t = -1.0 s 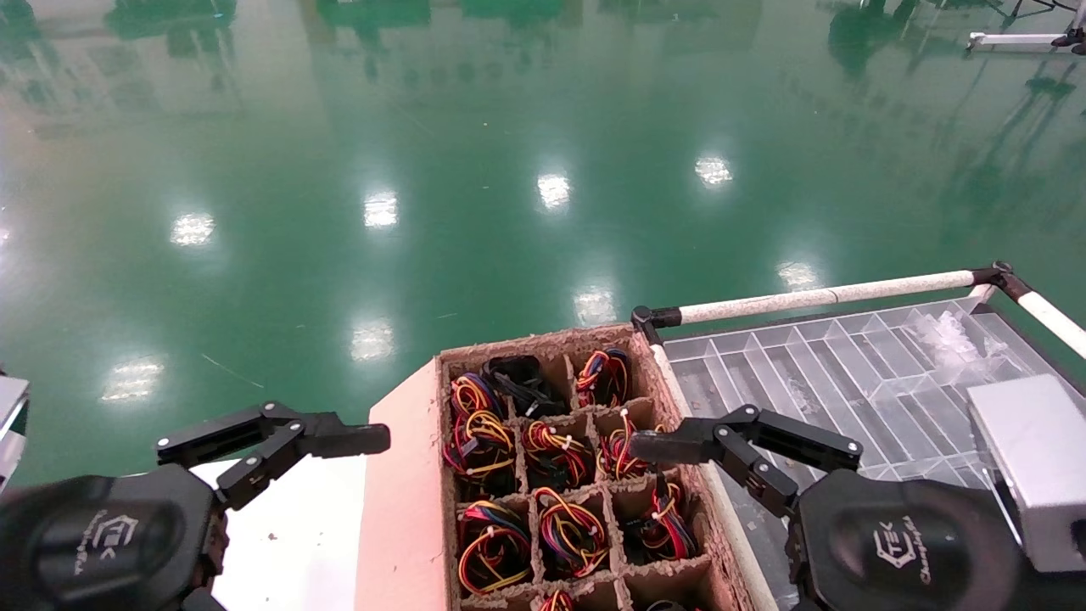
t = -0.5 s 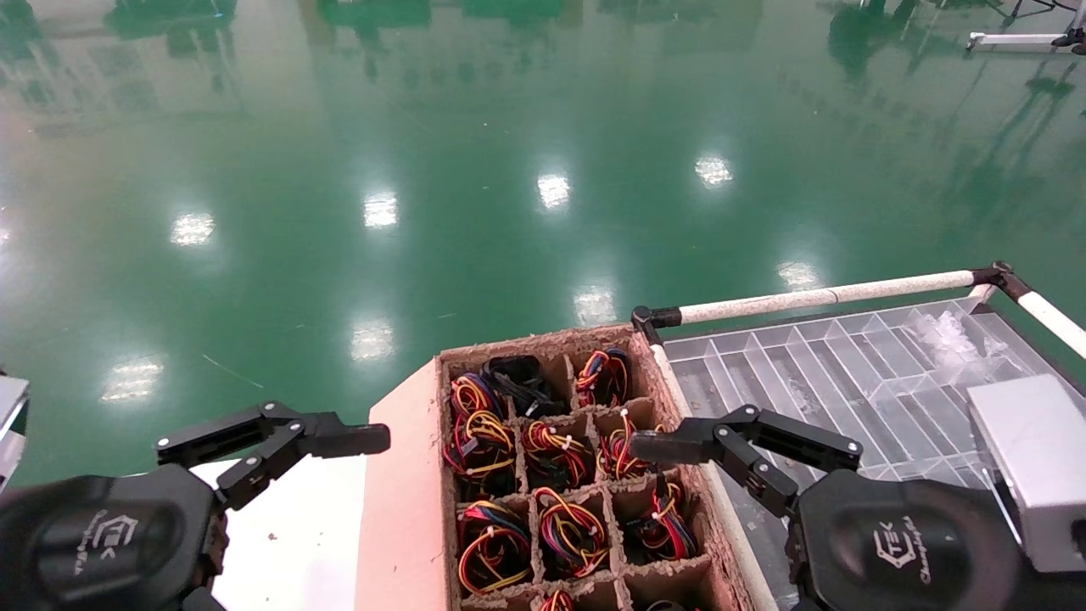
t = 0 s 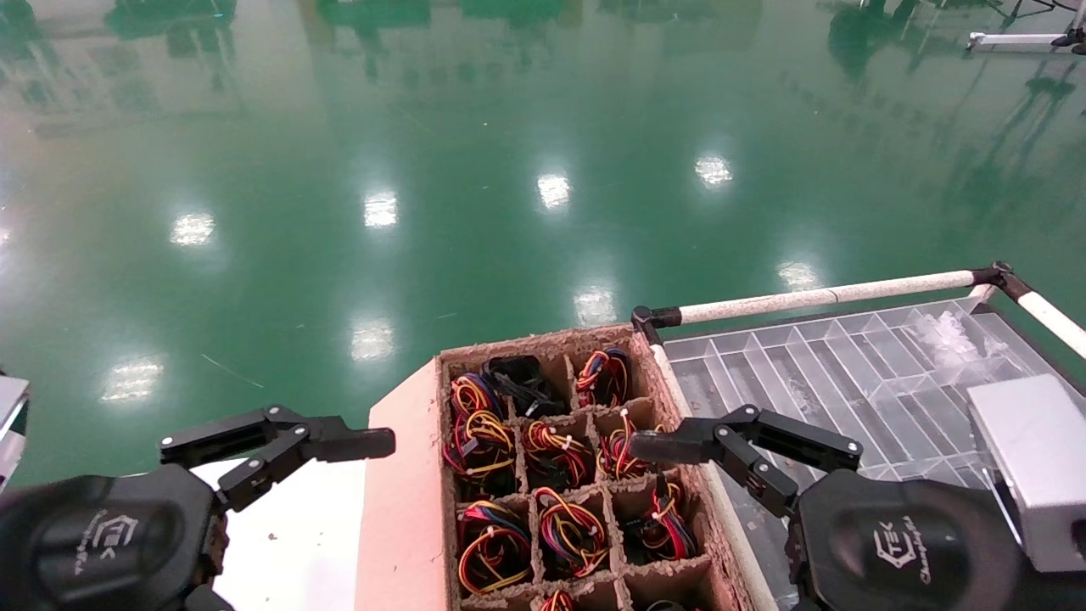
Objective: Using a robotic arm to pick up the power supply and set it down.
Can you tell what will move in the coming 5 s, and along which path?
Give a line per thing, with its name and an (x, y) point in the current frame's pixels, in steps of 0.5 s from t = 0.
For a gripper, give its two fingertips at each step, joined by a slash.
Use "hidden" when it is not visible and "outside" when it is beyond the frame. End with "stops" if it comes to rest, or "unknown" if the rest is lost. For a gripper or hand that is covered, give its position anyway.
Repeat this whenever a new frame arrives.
gray power supply with colored cables: (658, 528) (658, 528) (658, 528) (658, 528) (658, 528) (658, 528) (658, 528) (658, 528) (657, 518) (649, 469) (641, 420)
left gripper: (394, 441)/(387, 609) (411, 462)/(414, 592) (413, 474)/(416, 576) (416, 487)/(419, 560) (419, 499)/(421, 543) (408, 477)/(406, 567) (397, 455)/(392, 592) (389, 438)/(380, 609) stops
right gripper: (631, 446)/(636, 609) (631, 446)/(636, 609) (651, 432)/(646, 592) (670, 418)/(656, 574) (689, 404)/(665, 555) (675, 431)/(656, 553) (661, 457)/(647, 550) (649, 482)/(640, 543) (645, 473)/(640, 501) (638, 369)/(633, 393) (631, 266)/(626, 284)

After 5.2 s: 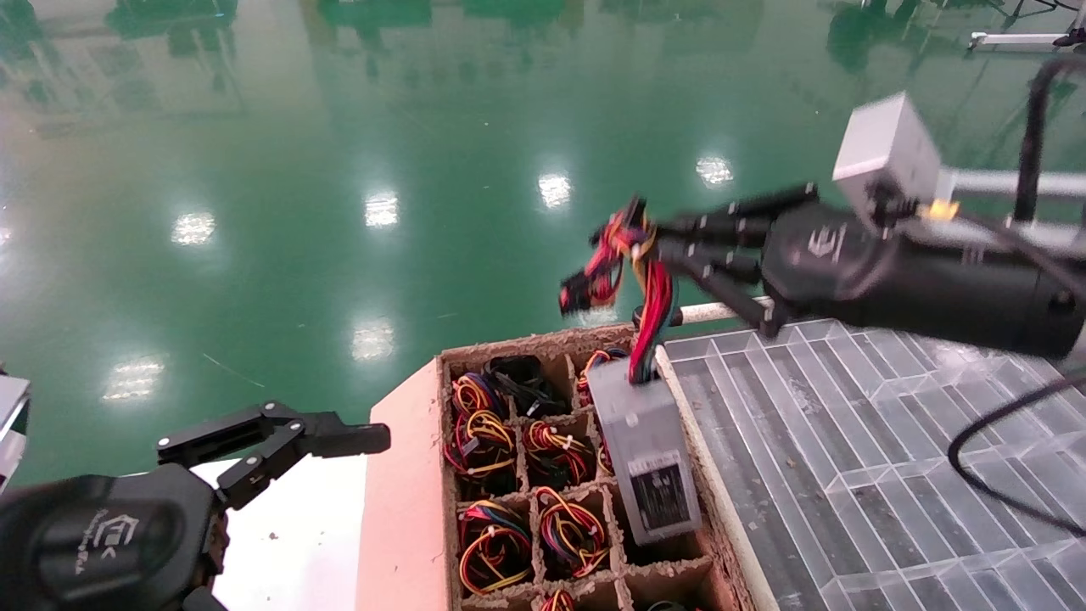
gray power supply with colored cables: (638, 401) (664, 349) (690, 296) (716, 244) (721, 273) (706, 297) (682, 310) (695, 322) (711, 331) (714, 337) (717, 343)
right gripper: (628, 224)/(623, 241) (668, 194)/(663, 209) (708, 164)/(703, 178) (748, 134)/(743, 146) (739, 155)/(734, 167) (726, 194)/(721, 205) (689, 212)/(684, 224) (719, 226)/(713, 237) (758, 227)/(739, 238) (776, 222)/(738, 236) (794, 218)/(737, 235)

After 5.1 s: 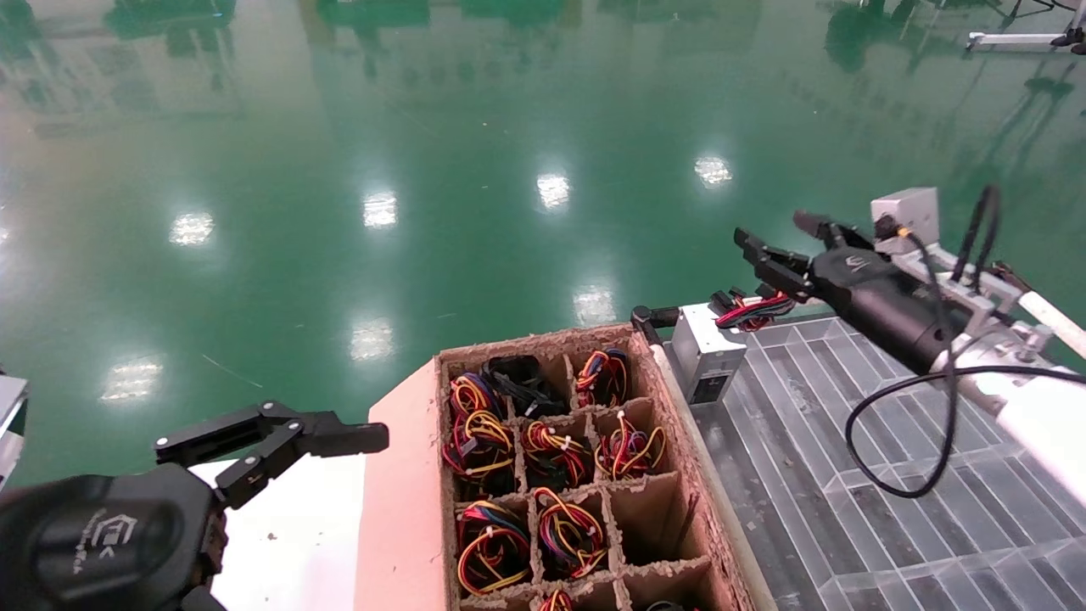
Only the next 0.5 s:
right gripper: (798, 217)/(736, 234) (799, 185)/(732, 223)

